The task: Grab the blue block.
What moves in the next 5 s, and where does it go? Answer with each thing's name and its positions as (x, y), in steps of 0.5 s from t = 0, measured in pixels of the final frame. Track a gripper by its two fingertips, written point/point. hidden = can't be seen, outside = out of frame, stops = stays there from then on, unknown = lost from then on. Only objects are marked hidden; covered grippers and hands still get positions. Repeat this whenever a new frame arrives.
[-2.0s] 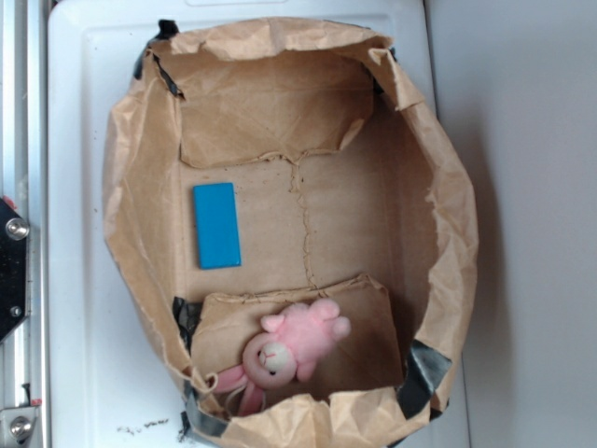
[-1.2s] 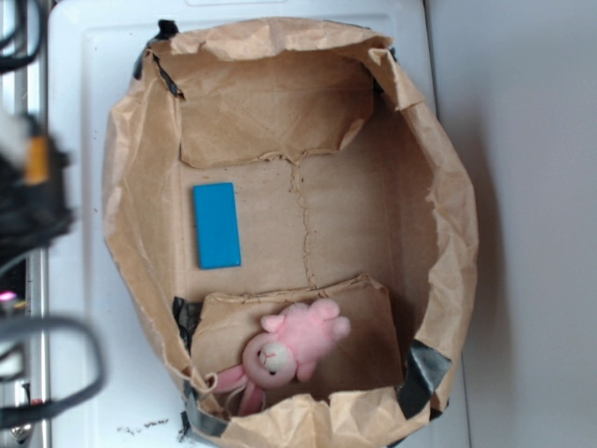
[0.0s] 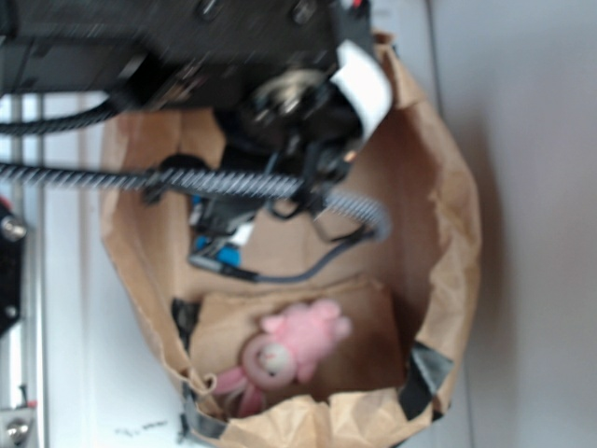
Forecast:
robot's right gripper: (323, 114)/(283, 206) (317, 145)/(265, 227) (317, 146)/(265, 227) (335, 173)/(268, 238) (358, 193)/(280, 236) (319, 200)/(242, 234) (321, 199)/(240, 225) (322, 197)/(243, 216) (327, 198)/(248, 216) (335, 191)/(259, 219) (335, 180)/(257, 211)

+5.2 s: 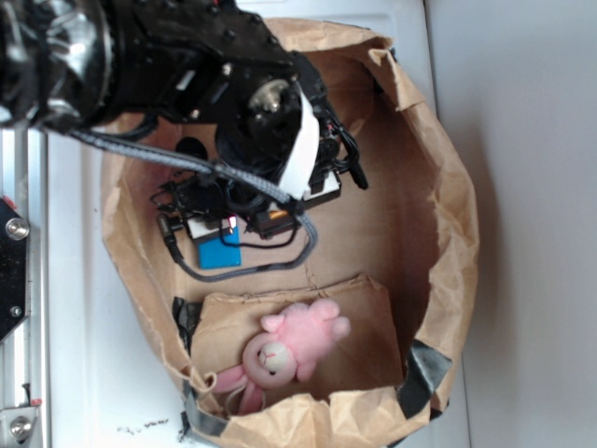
blue rectangular block: (217, 225) (217, 225) (217, 225) hidden hidden hidden hidden hidden (193, 227) hidden hidden
robot's right gripper: (334, 180)/(257, 211) (334, 180)/(256, 210) (337, 198)/(257, 219) (340, 243)/(260, 255) (298, 246)/(219, 254) (287, 249)/(209, 255) (279, 260)/(202, 258) (184, 323)/(98, 322) (174, 315)/(84, 319) (217, 286)/(135, 293) (242, 260)/(164, 270)

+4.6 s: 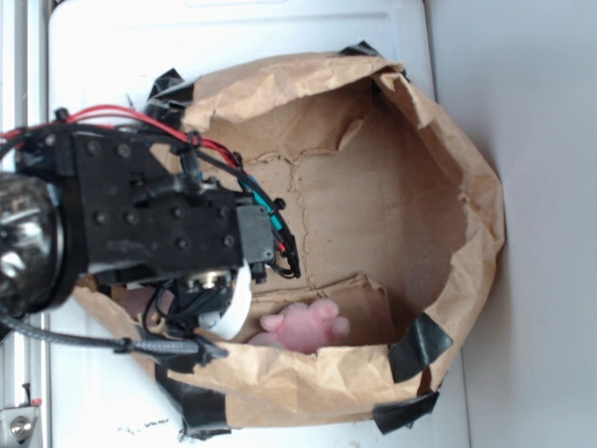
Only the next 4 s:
blue rectangular block: hidden hidden hidden hidden hidden hidden (183, 179) (192, 210) (187, 251)
robot's right gripper: (220, 284)/(138, 291) (249, 251)/(172, 262) (246, 235)/(180, 245) (250, 217)/(205, 225) (239, 186)/(195, 199) (224, 159)/(188, 185) (271, 164)/(249, 206) (263, 195)/(261, 248) (271, 221)/(274, 277)

